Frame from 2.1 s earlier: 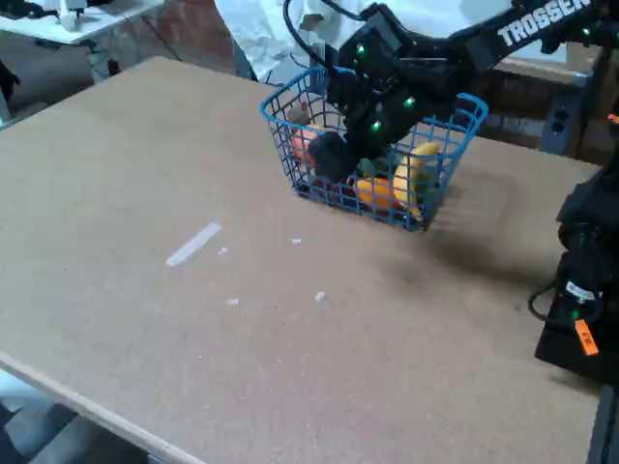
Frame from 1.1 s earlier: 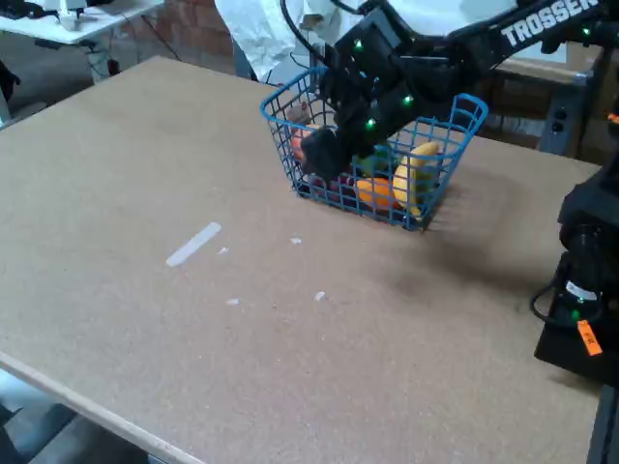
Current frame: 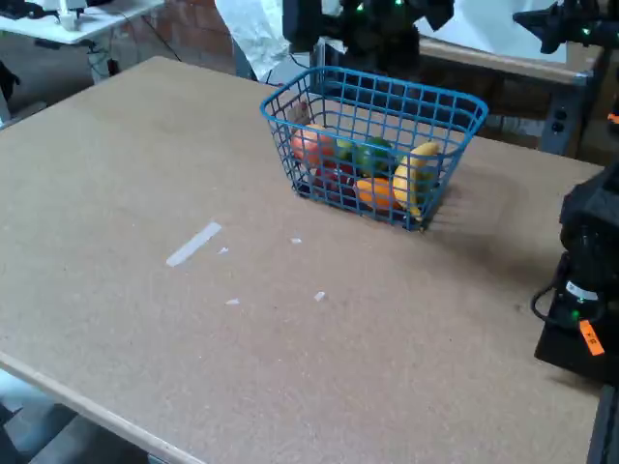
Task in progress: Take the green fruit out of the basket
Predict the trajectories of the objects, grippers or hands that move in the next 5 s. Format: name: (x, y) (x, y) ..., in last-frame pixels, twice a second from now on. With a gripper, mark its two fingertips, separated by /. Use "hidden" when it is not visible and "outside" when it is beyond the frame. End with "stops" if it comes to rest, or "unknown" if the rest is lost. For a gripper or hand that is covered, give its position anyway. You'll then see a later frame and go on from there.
gripper: (294, 50)/(345, 64) (335, 39)/(383, 62) (360, 61)/(408, 84) (362, 100)/(410, 111) (363, 112)/(411, 123) (362, 128)/(409, 138) (367, 144)/(414, 154) (367, 146)/(413, 156) (376, 143)/(399, 148) (387, 143)/(387, 143) (378, 146)/(395, 150)

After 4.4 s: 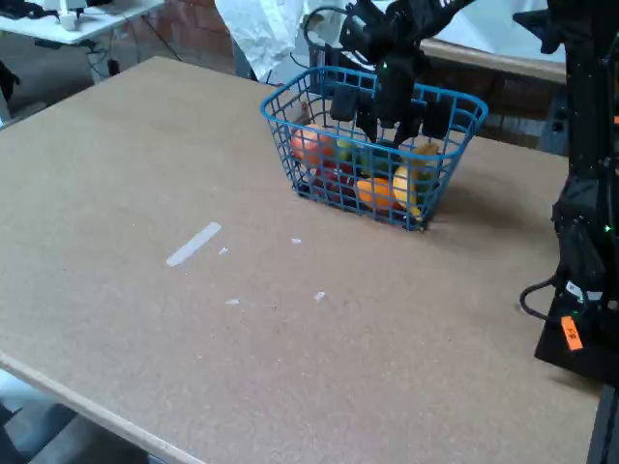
dark green lime: (378, 159) (377, 159) (376, 159) (376, 160) (376, 161) (381, 167) (384, 170) stops
orange mango: (379, 193) (378, 193) (377, 193) (375, 195) (374, 195) (386, 199) (392, 200) (394, 200) stops
yellow banana: (410, 179) (410, 180) (410, 181) (409, 183) (409, 185) (427, 187) (432, 188) (433, 188) stops
gripper: (387, 143)/(387, 143) (382, 146)/(390, 148) (370, 144)/(407, 157) (373, 152)/(409, 166) (373, 153)/(408, 168) (388, 161)/(399, 166) (393, 165)/(398, 167) (384, 163)/(411, 173) (381, 169)/(412, 180) (383, 171)/(410, 181) (387, 172)/(404, 178)

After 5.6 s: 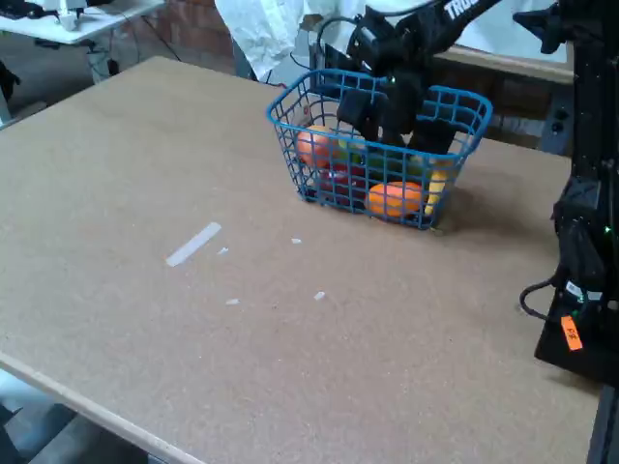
dark green lime: (387, 160) (391, 122) (395, 84) (390, 57) (349, 74) (308, 92) (282, 132) (287, 178) (306, 219) (318, 248) (328, 266)
gripper: (383, 148)/(400, 155) (382, 117)/(400, 125) (386, 79)/(404, 89) (387, 39)/(407, 49) (348, 51)/(370, 57) (302, 71)/(324, 71) (273, 125)/(294, 121) (278, 175)/(300, 169) (301, 217)/(322, 209) (312, 249)/(333, 242) (323, 264)/(344, 256)

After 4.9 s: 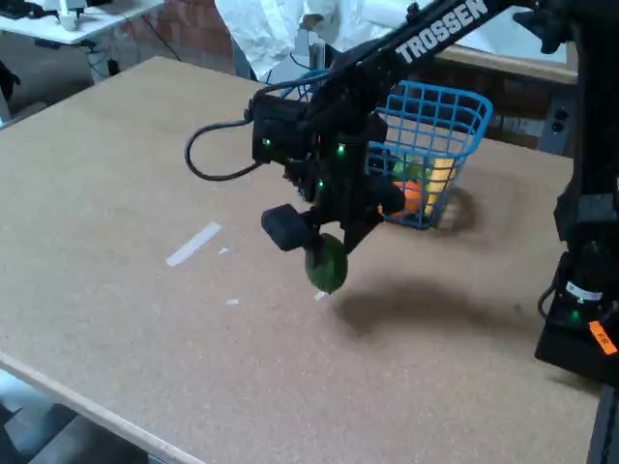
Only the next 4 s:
dark green lime: (326, 264) (336, 275) (333, 276) (334, 279) (336, 281) (335, 281) (335, 281) (334, 280) (333, 276)
gripper: (320, 262)/(341, 254) (329, 273)/(350, 265) (326, 275)/(347, 267) (329, 278)/(350, 271) (327, 278)/(351, 269) (320, 279)/(355, 266) (317, 278)/(352, 266) (289, 250)/(325, 240) (241, 70)/(283, 75)

